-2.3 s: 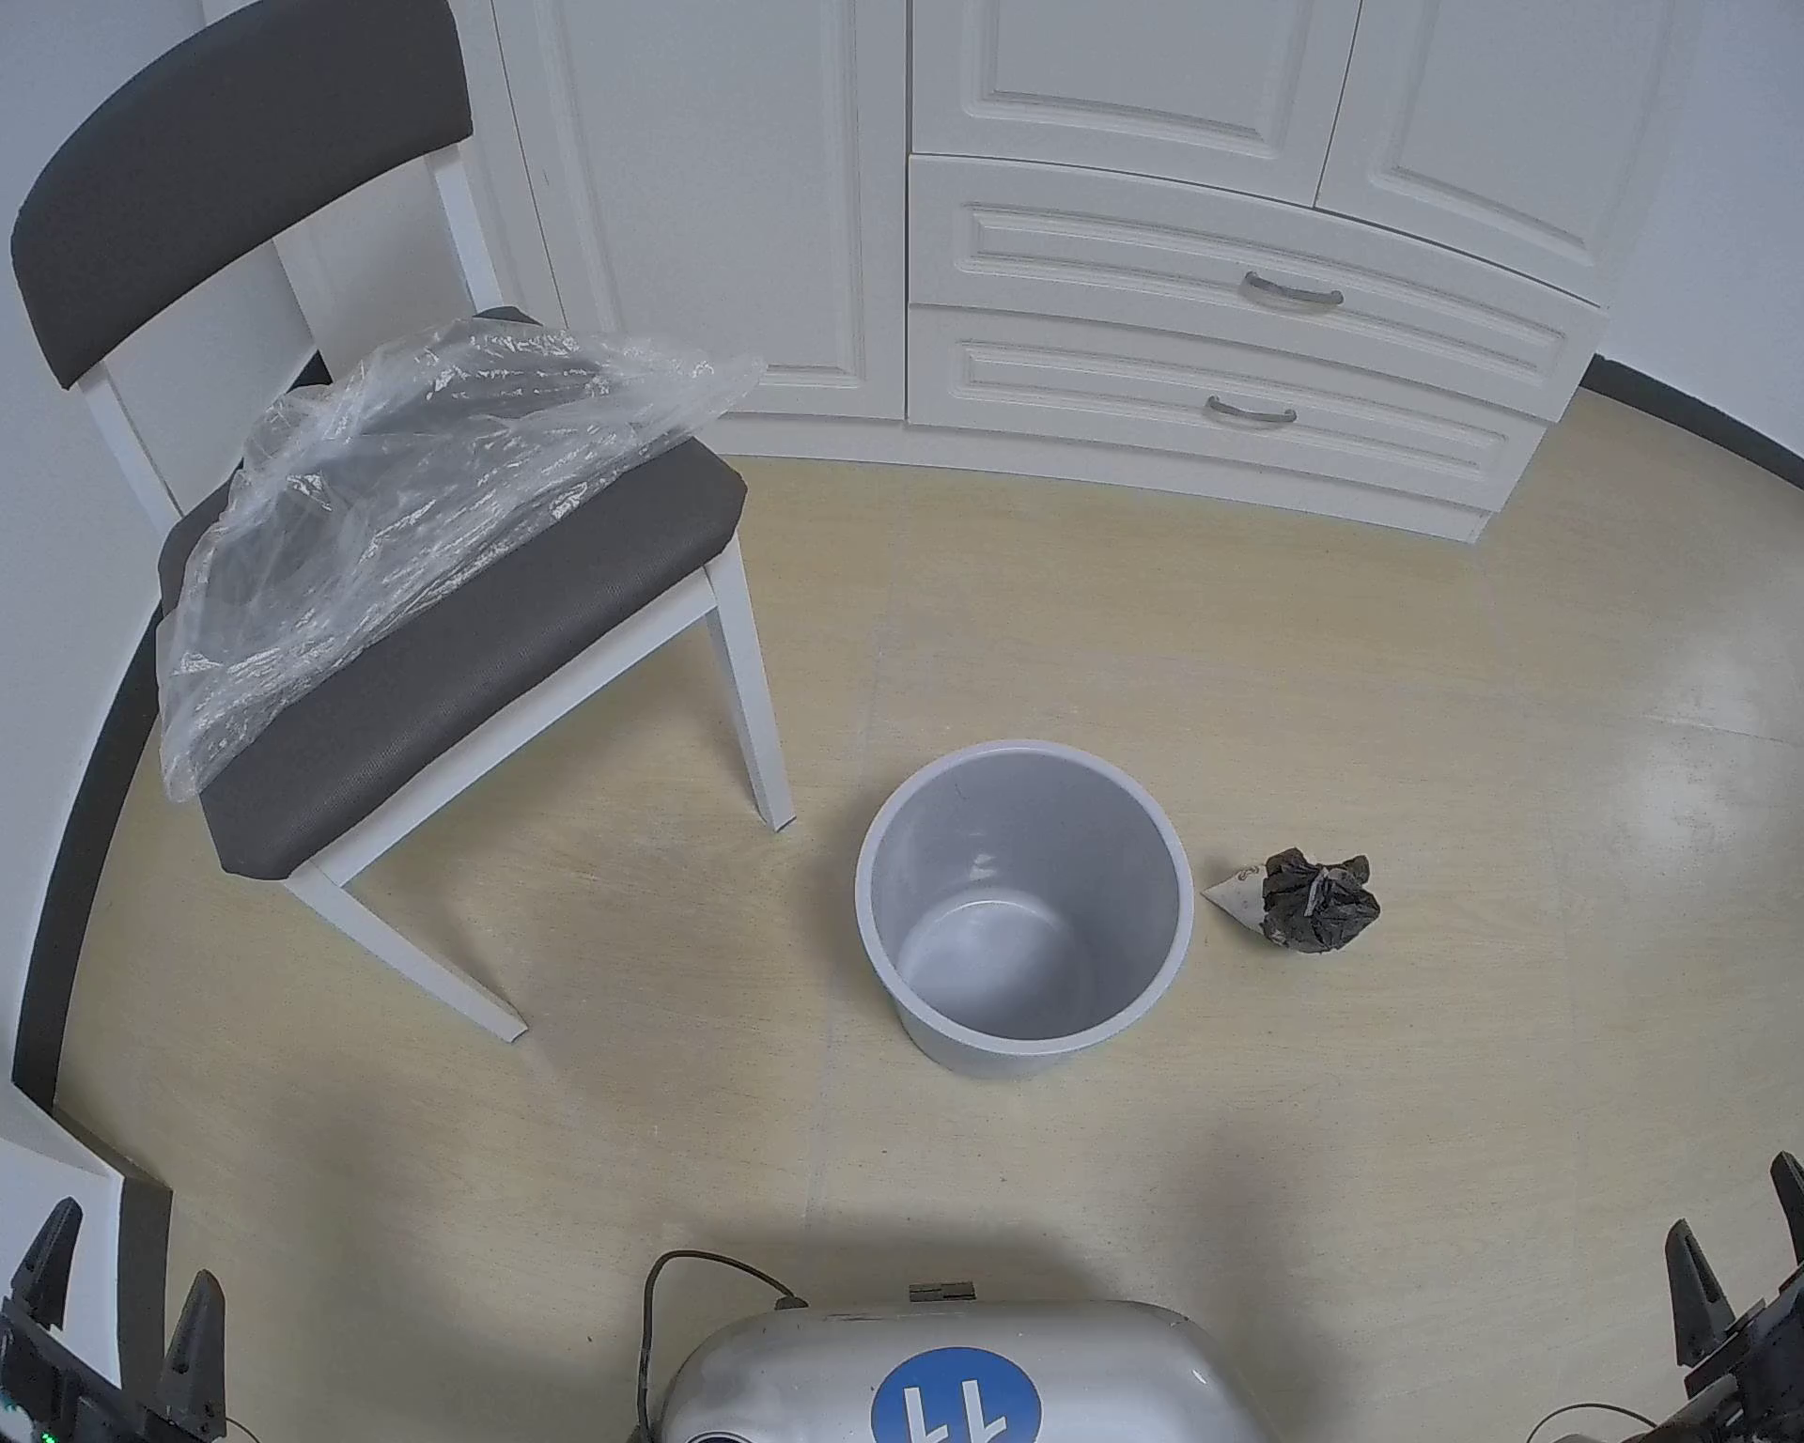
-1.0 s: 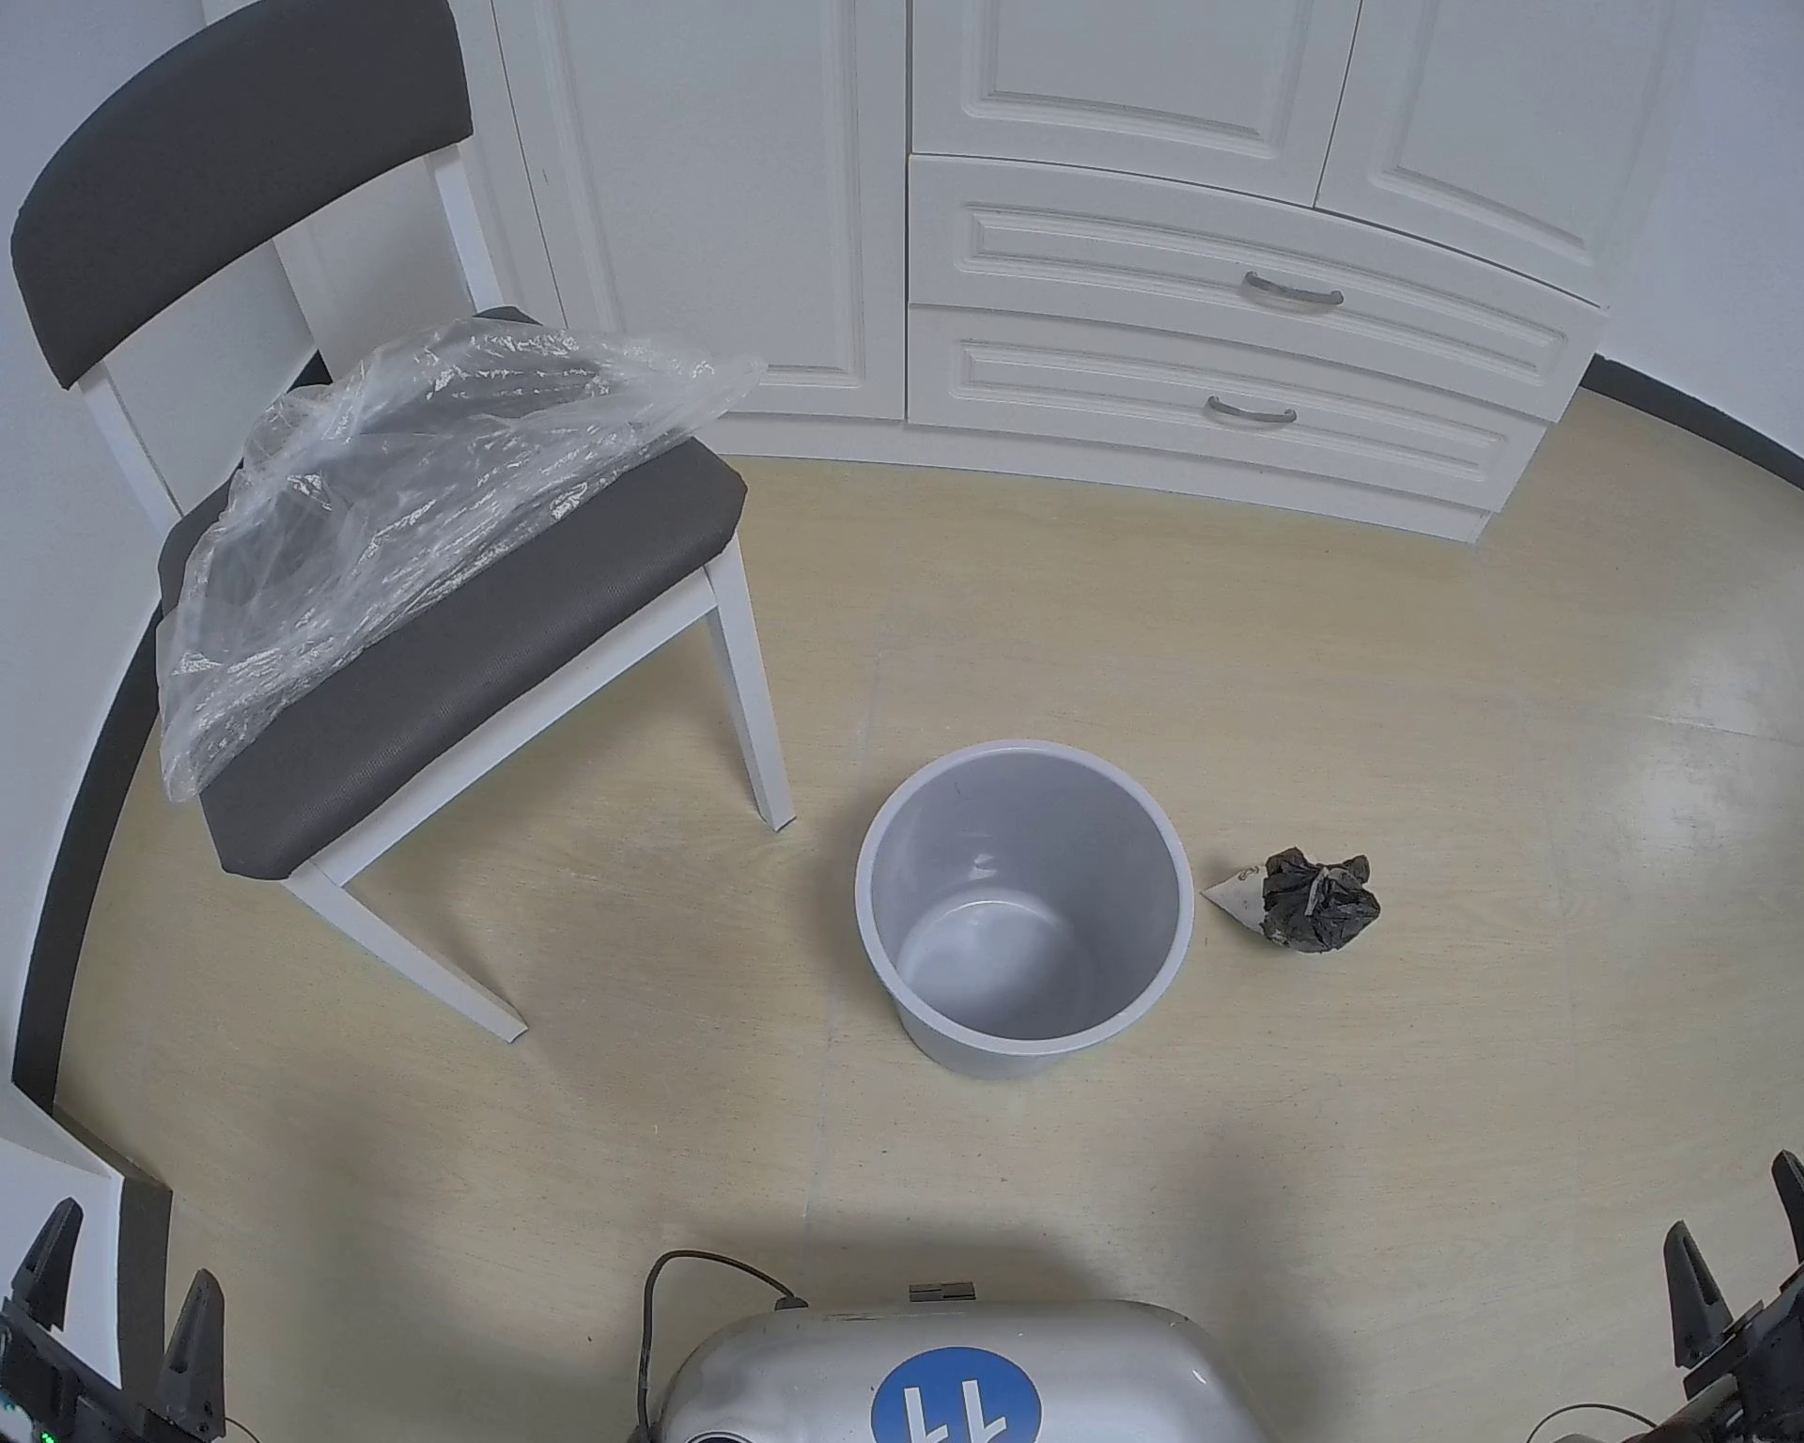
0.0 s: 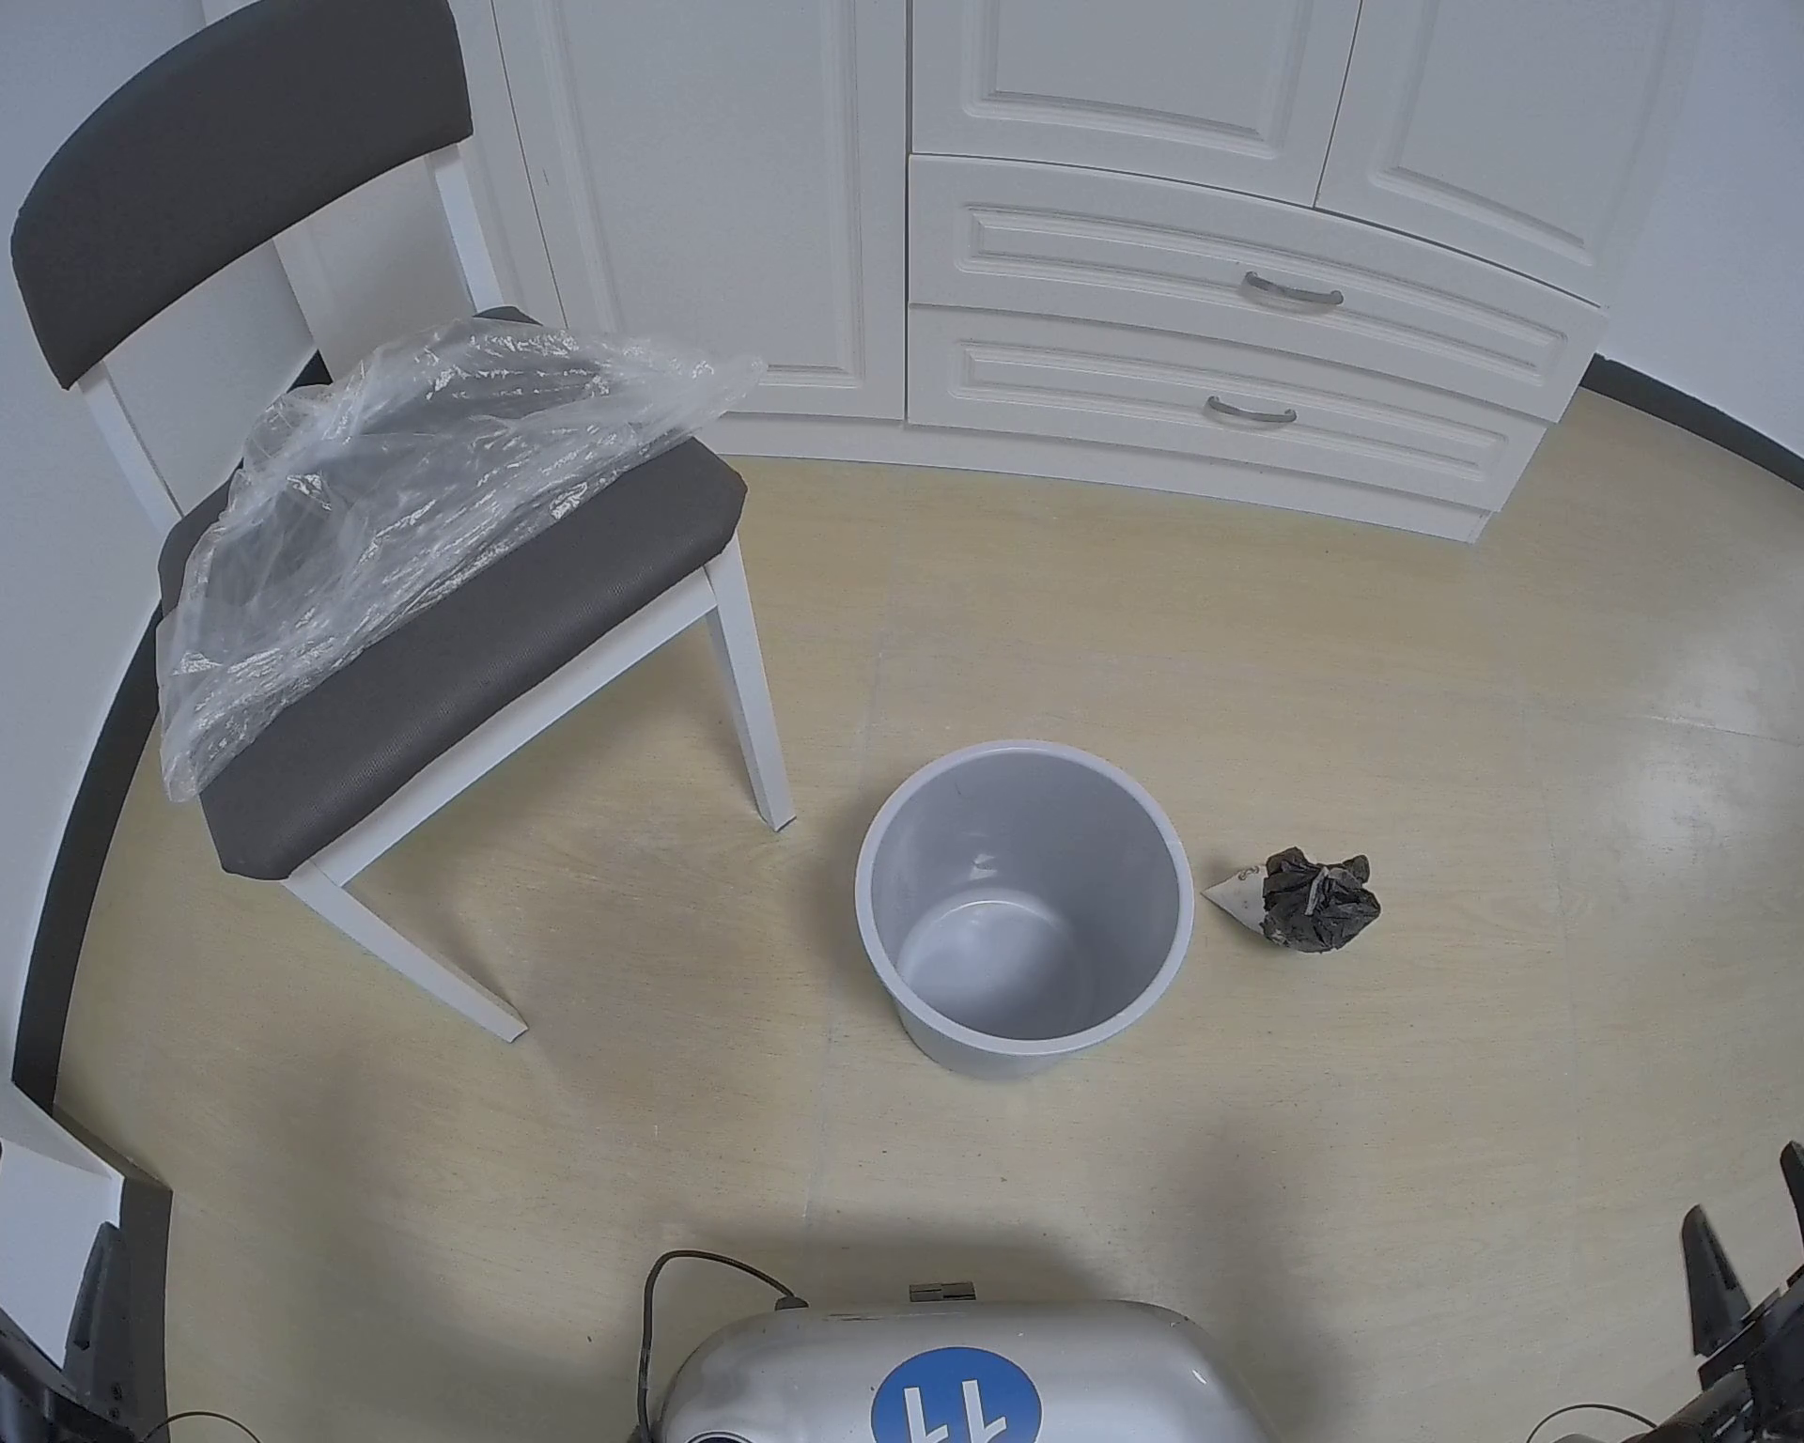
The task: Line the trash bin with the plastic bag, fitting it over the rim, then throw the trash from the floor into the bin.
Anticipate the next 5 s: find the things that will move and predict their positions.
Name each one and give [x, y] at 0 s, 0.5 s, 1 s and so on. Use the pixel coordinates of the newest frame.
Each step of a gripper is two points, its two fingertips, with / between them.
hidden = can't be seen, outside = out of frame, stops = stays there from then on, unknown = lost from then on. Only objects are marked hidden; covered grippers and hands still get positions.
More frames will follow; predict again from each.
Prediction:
robot's left gripper: outside/[112, 1224] outside/[89, 1112] outside/[136, 970] [35, 810]/[166, 851] [67, 775]/[190, 803] [60, 772]/[180, 797] [51, 742]/[173, 769] [63, 738]/[183, 763] [67, 717]/[186, 738] [59, 645]/[180, 646] [85, 714]/[204, 717]
robot's right gripper: [1697, 1212]/[1787, 1151] outside [1772, 604]/outside [1721, 583]/[1796, 640] [1722, 565]/[1795, 628] [1728, 553]/[1800, 618] [1731, 552]/[1802, 617] [1735, 551]/[1802, 619] [1740, 546]/outside [1747, 540]/outside [1758, 533]/outside

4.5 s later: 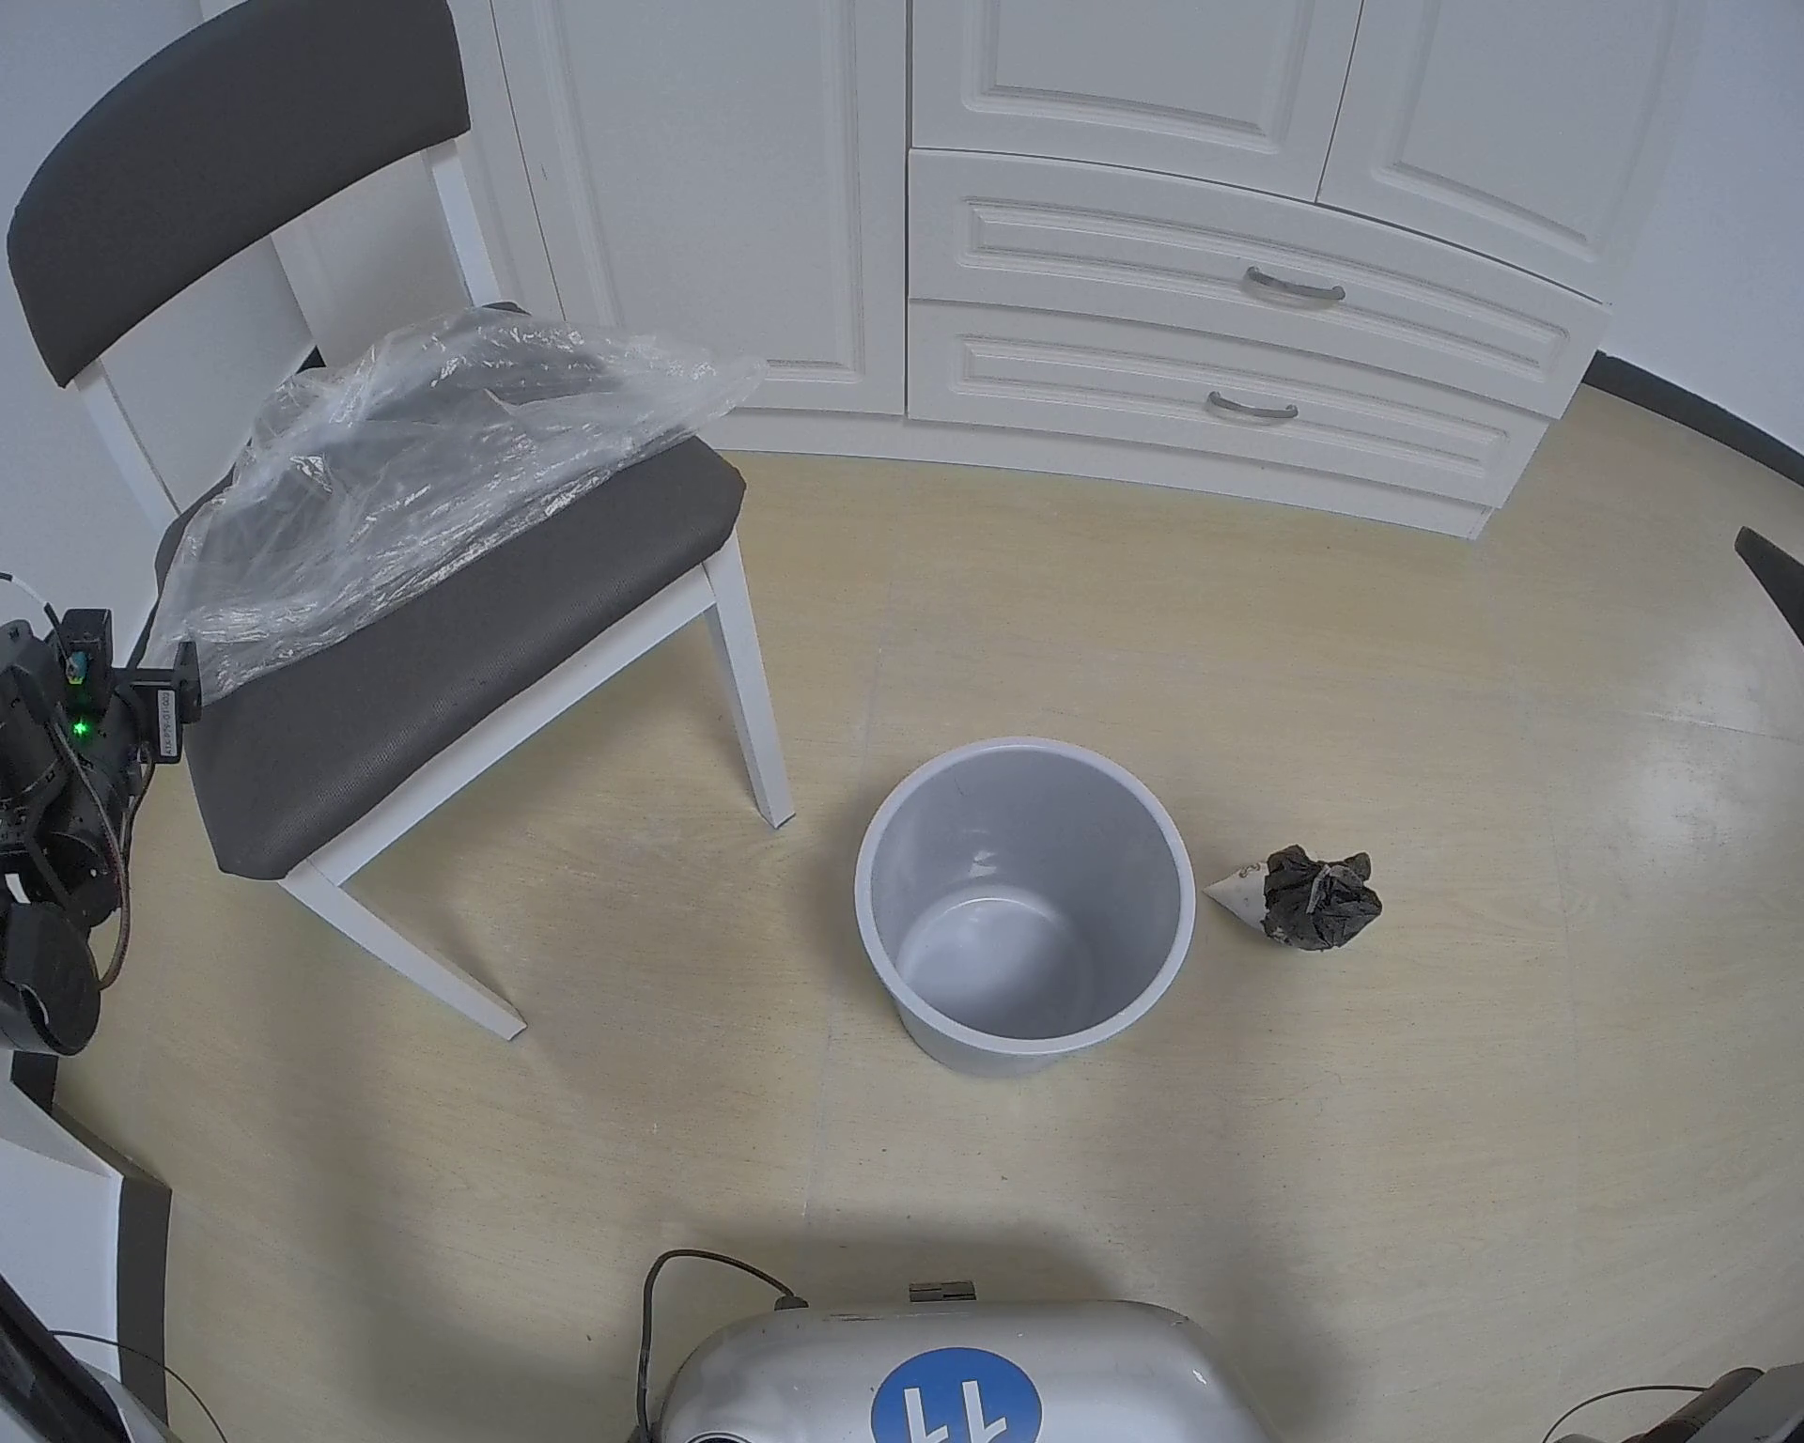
clear plastic bag: [414, 482] [414, 485] [417, 478] [420, 473] [420, 473] [418, 473] [440, 469] [477, 461] [523, 471] [589, 498] [661, 542]
robot's left gripper: [59, 645]/[180, 646] [85, 714]/[204, 717] [82, 688]/[200, 682] [87, 670]/[203, 655] [90, 664]/[205, 648] [147, 656]/[153, 655] [169, 646]/[176, 644] [247, 586]/[255, 584] [308, 540]/[317, 538] [356, 492]/[365, 490] [441, 419]/[452, 414]
robot's right gripper: [1747, 540]/outside [1758, 533]/outside [1759, 534]/outside [1758, 534]/outside [1753, 540]/outside [1748, 549]/outside [1751, 534]/outside [1721, 441]/[1788, 520] [1626, 465]/[1732, 523] [1436, 621]/[1577, 626] [1251, 876]/[1417, 800]

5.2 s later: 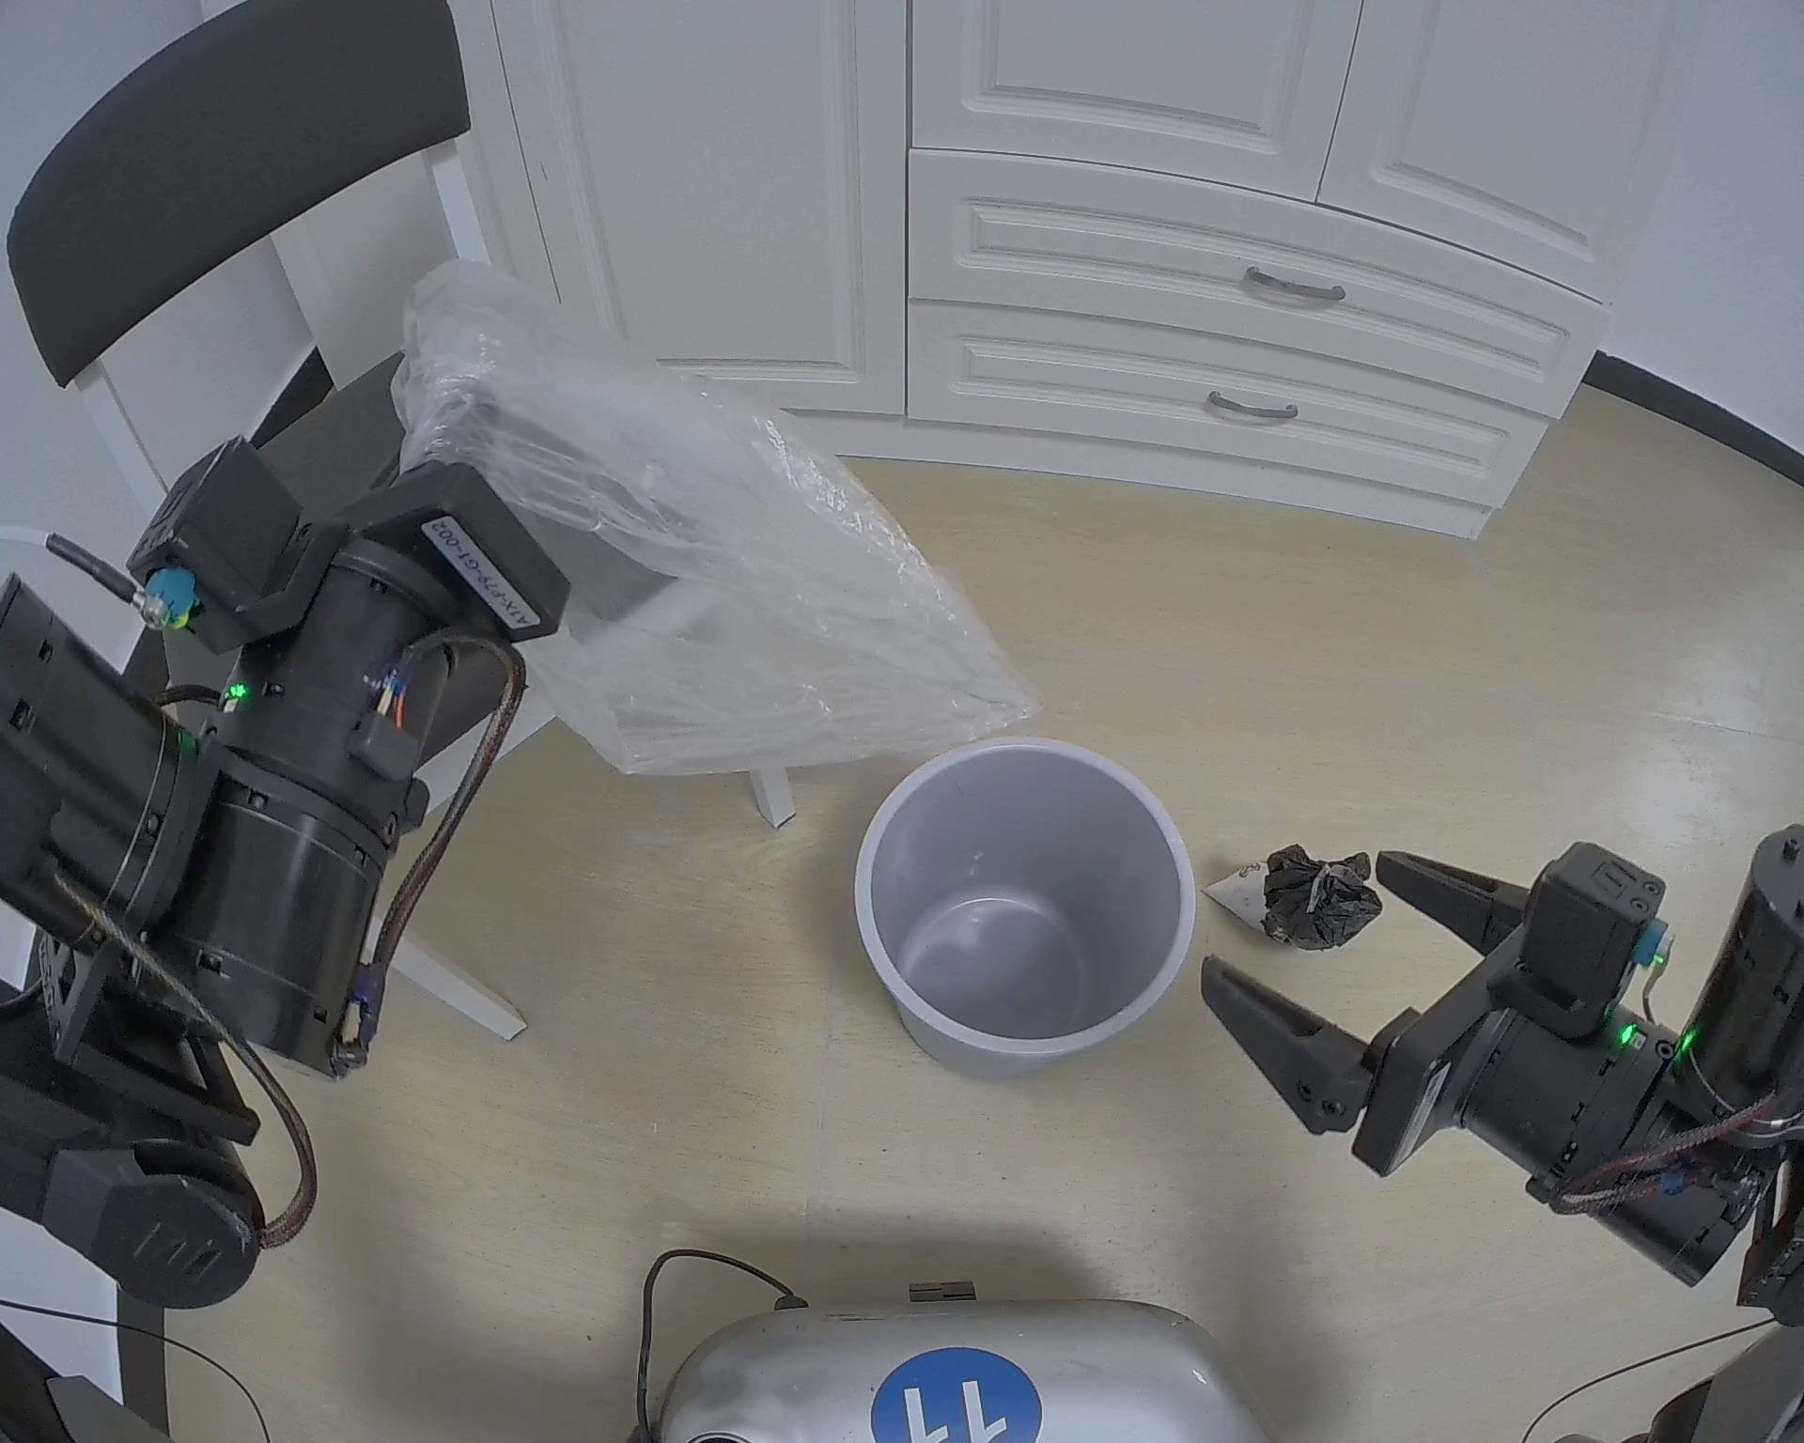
clear plastic bag: [688, 564] [730, 592] [720, 618] [711, 644] [688, 658] [664, 621] [665, 582] [660, 582] [633, 587] [606, 592] [600, 601]
robot's left gripper: [471, 407]/[482, 403] [499, 393]/[511, 387] [495, 381]/[508, 375] [515, 382]/[528, 376] [488, 355]/[500, 348] [458, 319]/[471, 313] [458, 312]/[470, 305] [420, 284]/[433, 276] [383, 271]/[395, 263] [357, 242]/[368, 232] [360, 233]/[372, 224]
robot's right gripper: [1218, 966]/[1383, 865] [1141, 1060]/[1308, 957] [1034, 1026]/[1205, 951] [953, 1063]/[1117, 1004] [868, 1022]/[1028, 1008] [889, 864]/[1036, 900] [904, 787]/[1035, 854] [901, 804]/[1032, 868] [885, 815]/[1010, 864] [885, 903]/[1003, 932] [834, 905]/[955, 940]

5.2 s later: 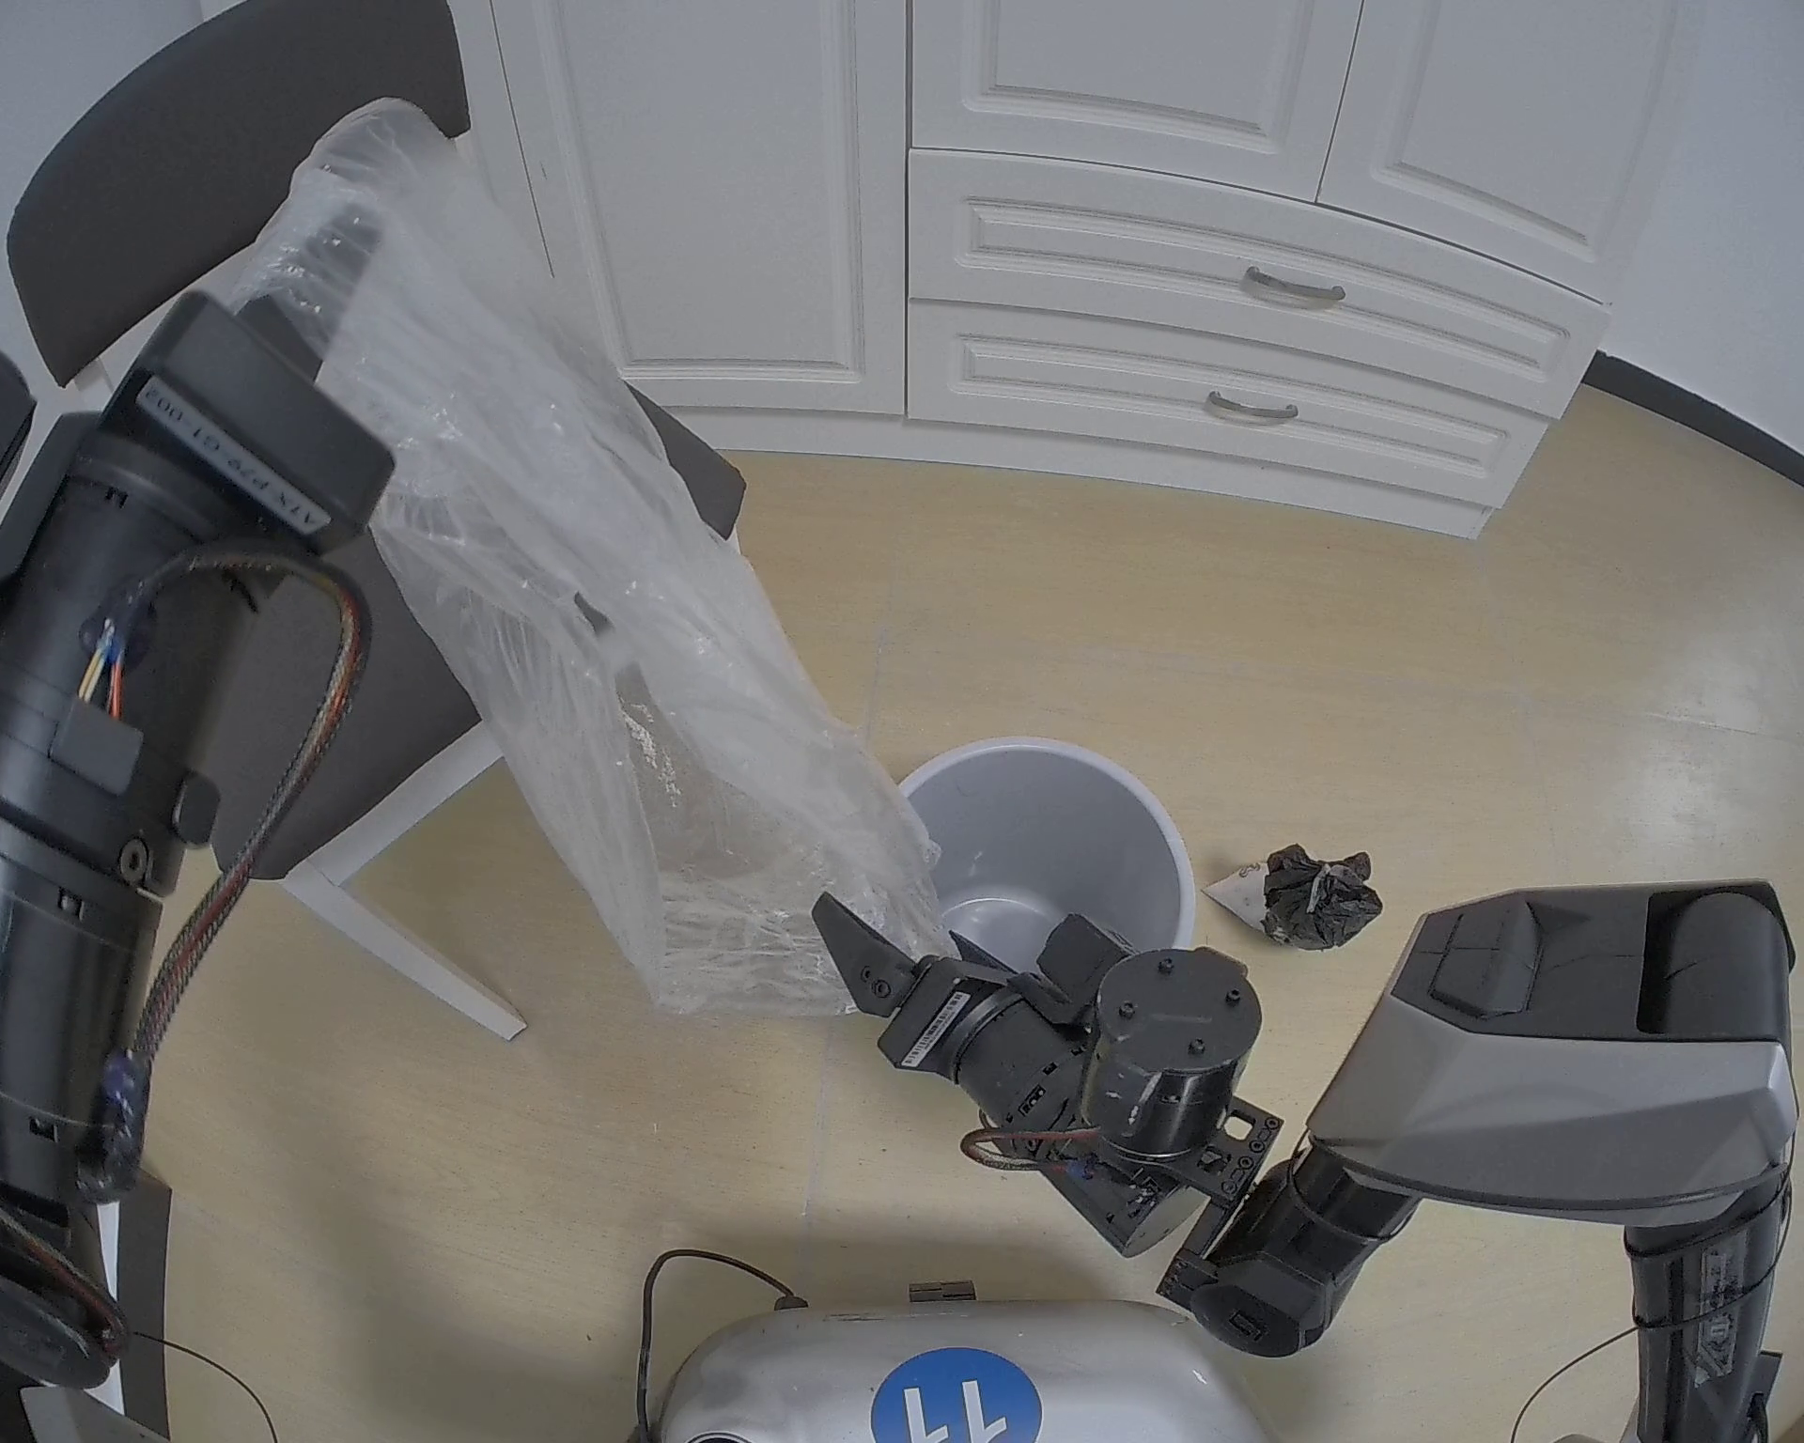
clear plastic bag: [603, 606] [607, 585] [611, 565] [637, 574] [706, 618] [816, 667] [914, 760] [1006, 865] [997, 865] [988, 865] [982, 869]
robot's left gripper: [359, 233]/[371, 223] [361, 230]/[372, 220] [369, 227]/[381, 218] [382, 236]/[393, 227] [436, 371]/[448, 366] [500, 613]/[512, 613] [571, 815]/[582, 819] [580, 835]/[591, 839] [570, 827]/[581, 831] [533, 798]/[544, 802] [515, 790]/[525, 794]
robot's right gripper: [828, 904]/[949, 939] [859, 863]/[975, 905] [875, 813]/[989, 862] [928, 827]/[950, 837] [1007, 735]/[1014, 737] [1166, 661]/[1173, 663] [1300, 647]/[1309, 648] [1420, 752]/[1428, 748] [1487, 879]/[1495, 872] [1511, 884]/[1518, 878] [1516, 887]/[1523, 880]

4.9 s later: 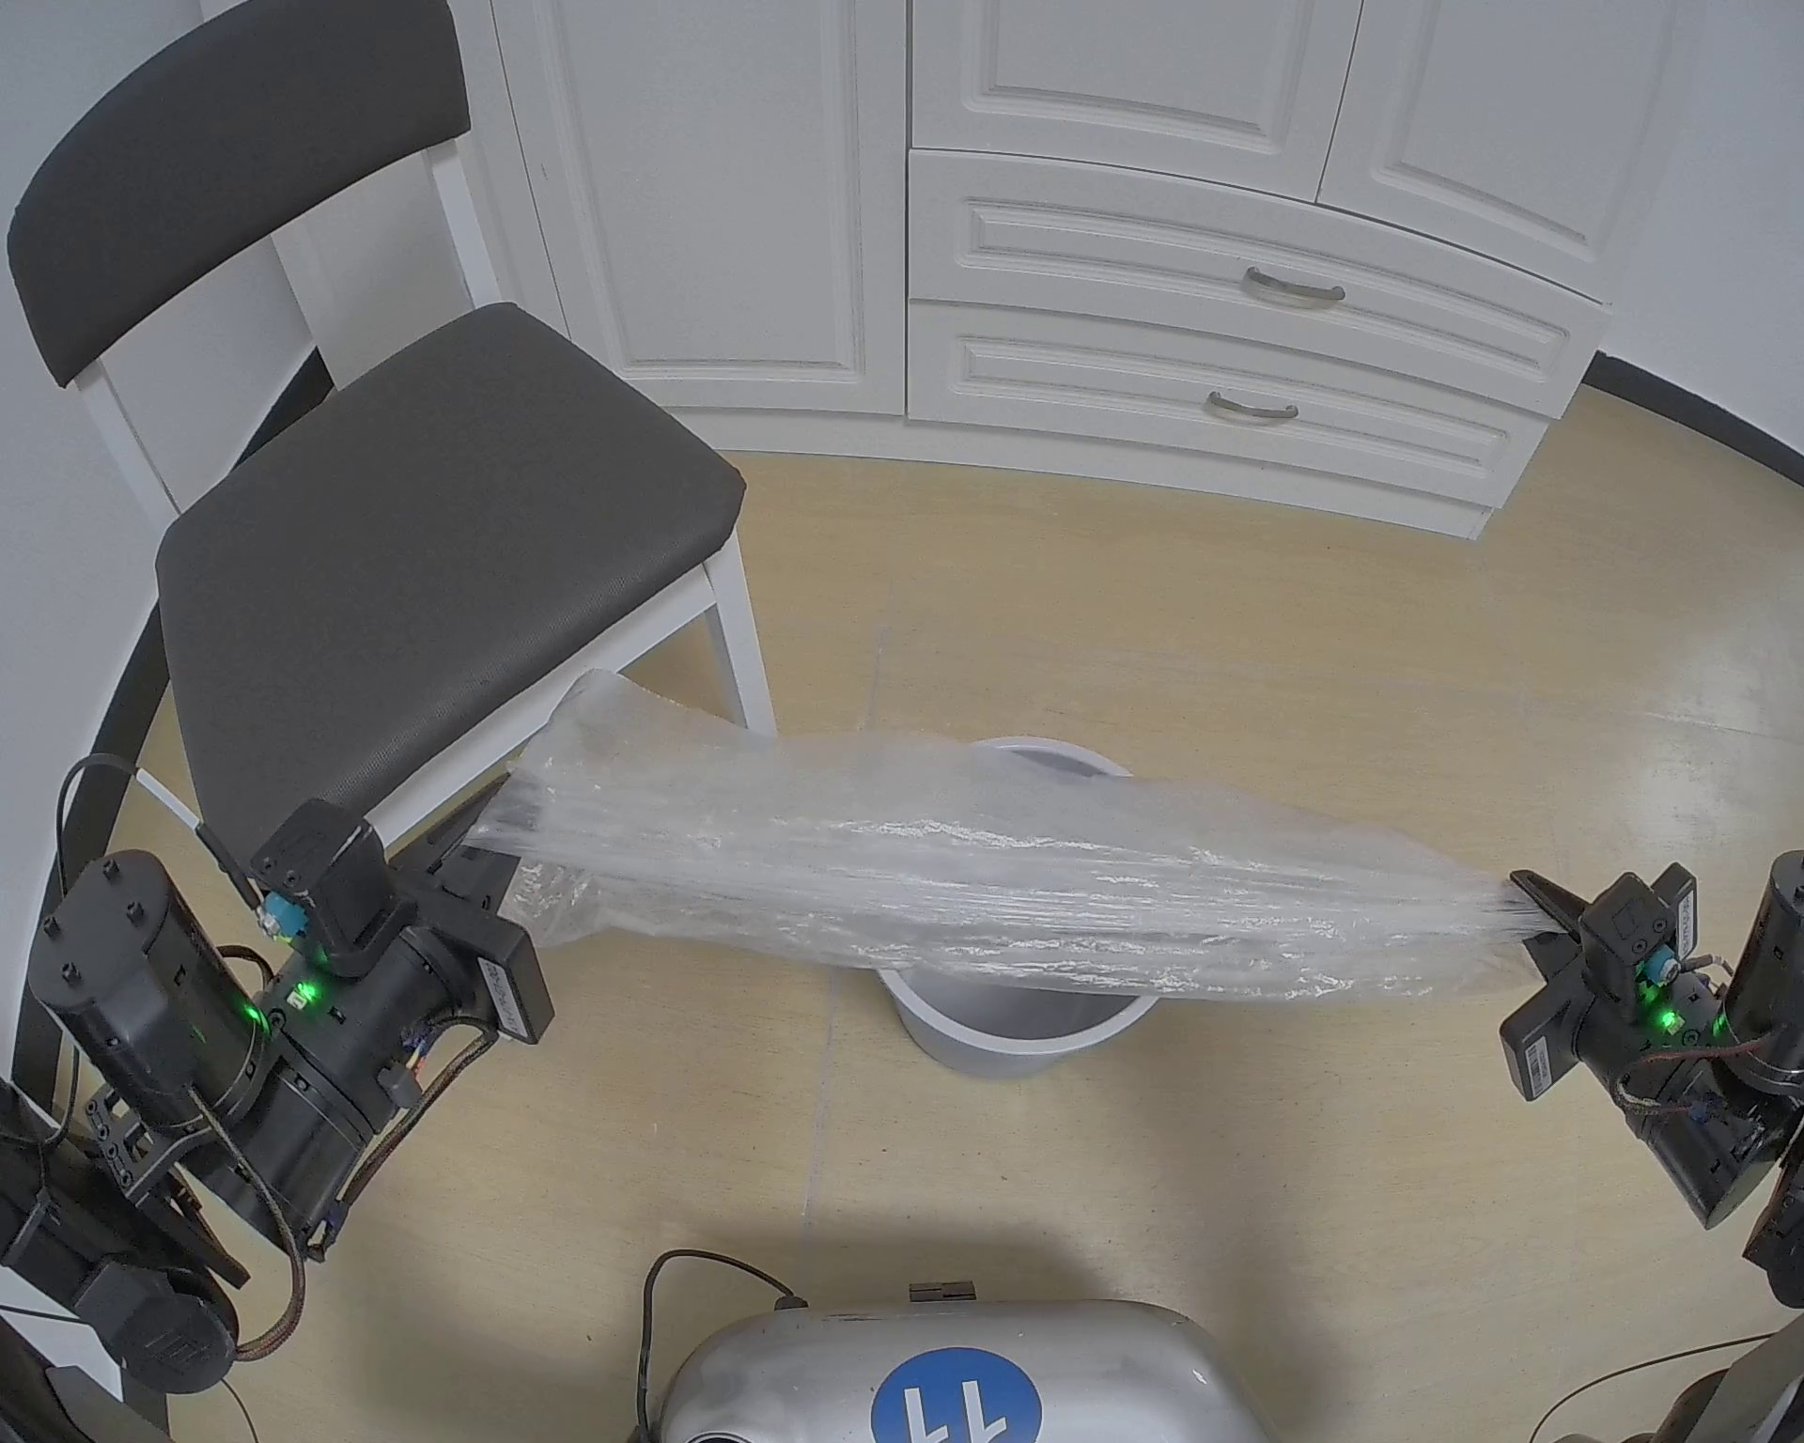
clear plastic bag: [981, 865] [986, 884] [980, 890] [982, 902] [987, 911] [987, 902] [973, 922] [989, 919] [1017, 915] [1047, 910] [1063, 897]
robot's left gripper: [517, 789]/[527, 792] [509, 814]/[518, 819] [495, 811]/[505, 815] [530, 811]/[541, 816] [527, 810]/[538, 815] [507, 814]/[517, 818] [494, 828]/[504, 832] [501, 821]/[511, 825] [566, 808]/[576, 812] [741, 746]/[752, 750] [958, 659]/[970, 661]
robot's right gripper: [1514, 887]/[1521, 881] [1527, 881]/[1534, 875] [1543, 881]/[1550, 874] [1531, 880]/[1538, 874] [1530, 890]/[1537, 884] [1537, 896]/[1544, 889] [1538, 911]/[1545, 905] [1542, 909]/[1549, 903] [1524, 888]/[1531, 882] [1418, 901]/[1425, 894] [1266, 850]/[1275, 844]

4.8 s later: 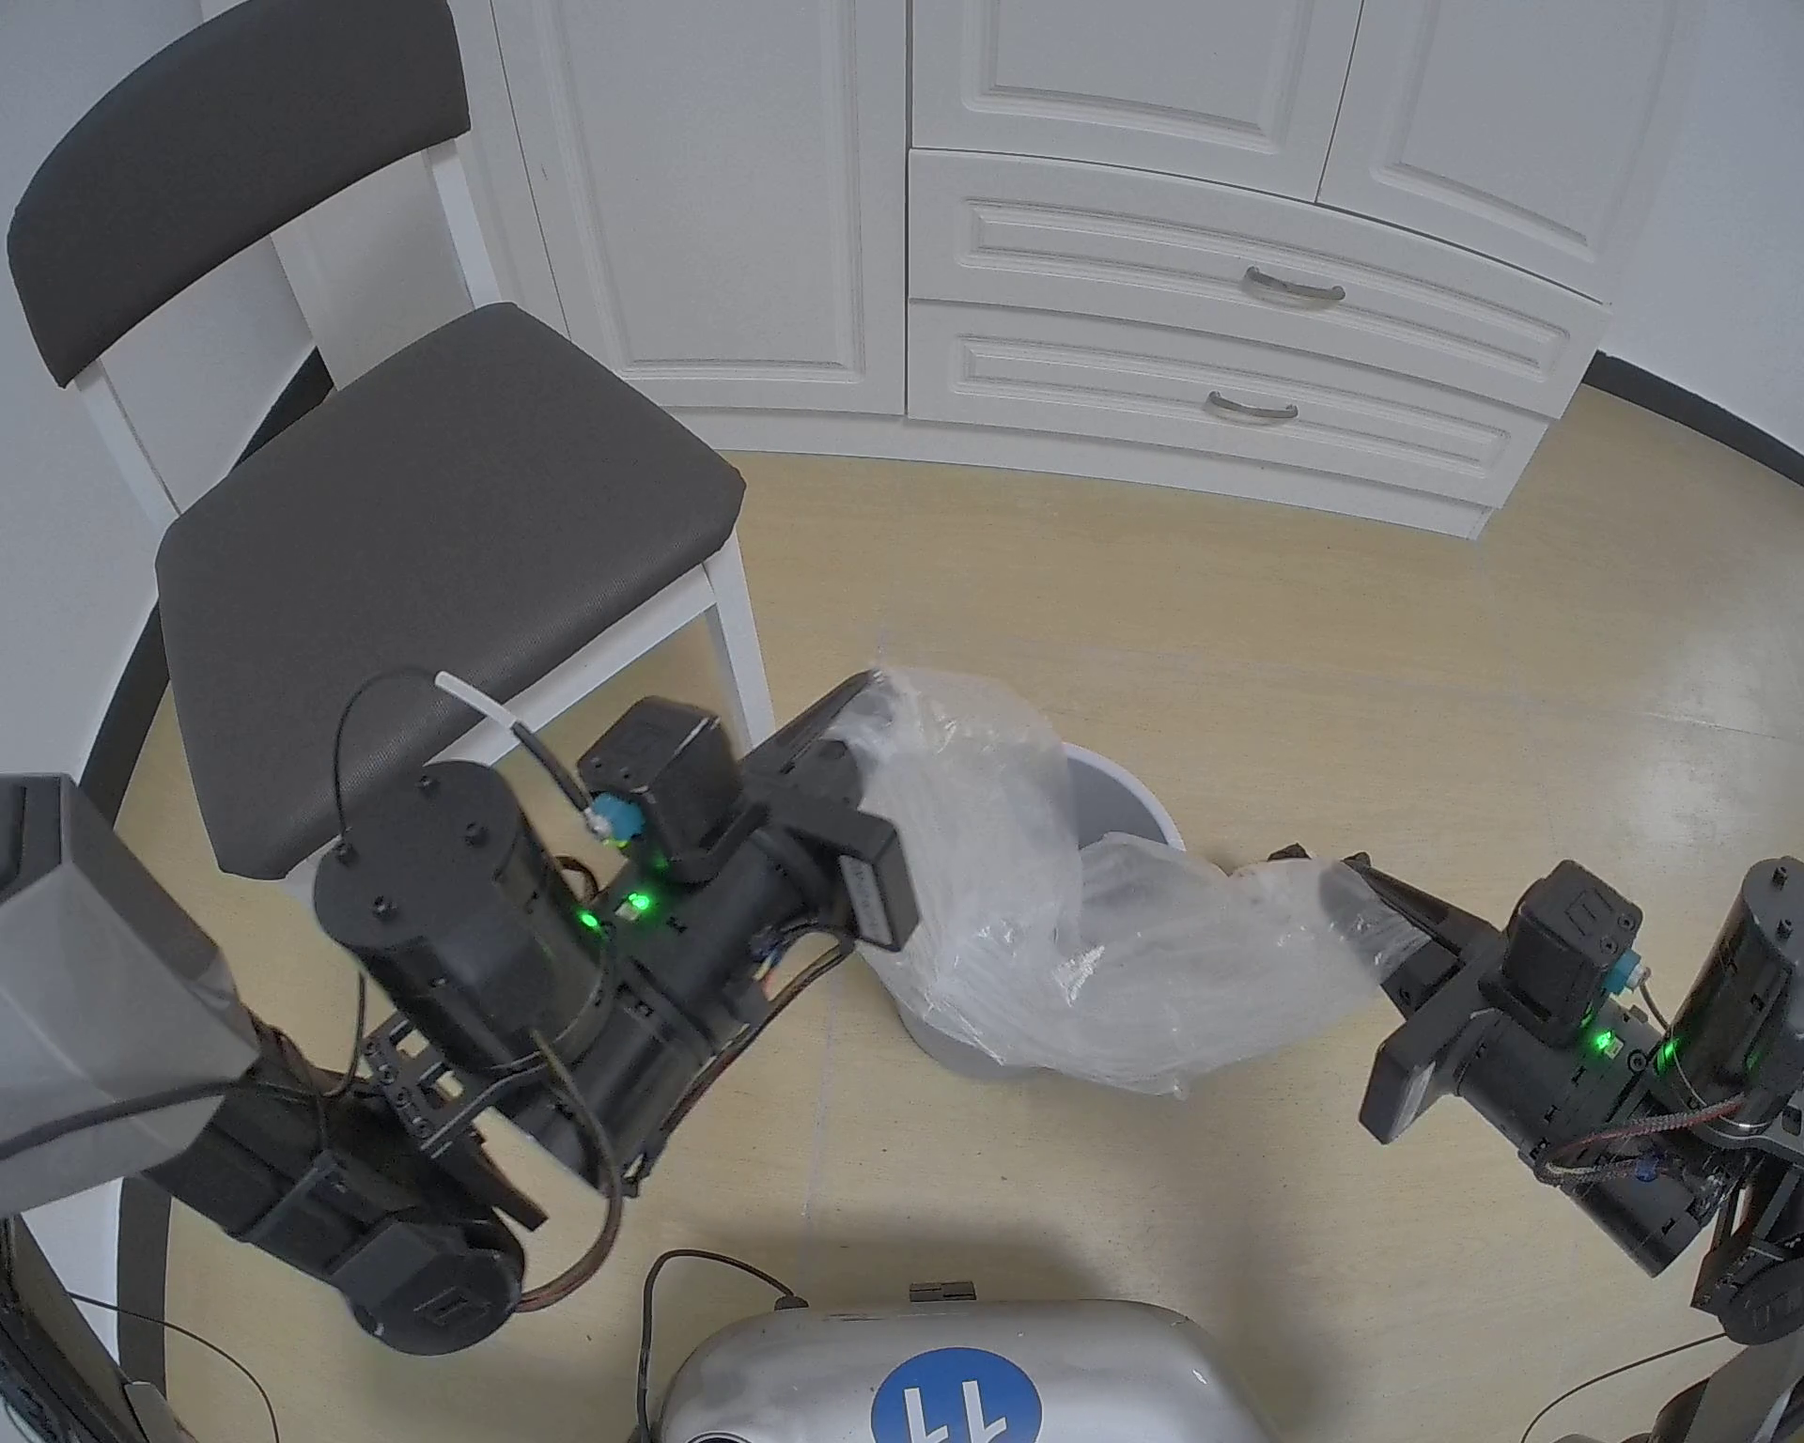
clear plastic bag: [1065, 908] [1059, 881] [1054, 874] [1054, 881] [1060, 889] [1057, 895] [1045, 873] [1041, 876] [1049, 916] [1049, 972] [1049, 998]
robot's left gripper: [870, 692]/[882, 694] [1010, 678]/[1021, 679] [1020, 727]/[1031, 728] [1041, 791]/[1051, 792] [992, 764]/[1001, 764] [936, 775]/[944, 774] [808, 788]/[815, 790] [727, 780]/[734, 782] [746, 853]/[752, 856] [730, 964]/[736, 969] [727, 1007]/[732, 1012]
robot's right gripper: [1332, 881]/[1341, 875] [1200, 850]/[1210, 844] [1182, 849]/[1191, 845] [1211, 855]/[1219, 852] [1220, 855]/[1226, 853] [1237, 850]/[1243, 849] [1309, 843]/[1315, 841] [1378, 885]/[1384, 882] [1389, 942]/[1394, 938] [1402, 1000]/[1407, 995] [1387, 1043]/[1391, 1038]

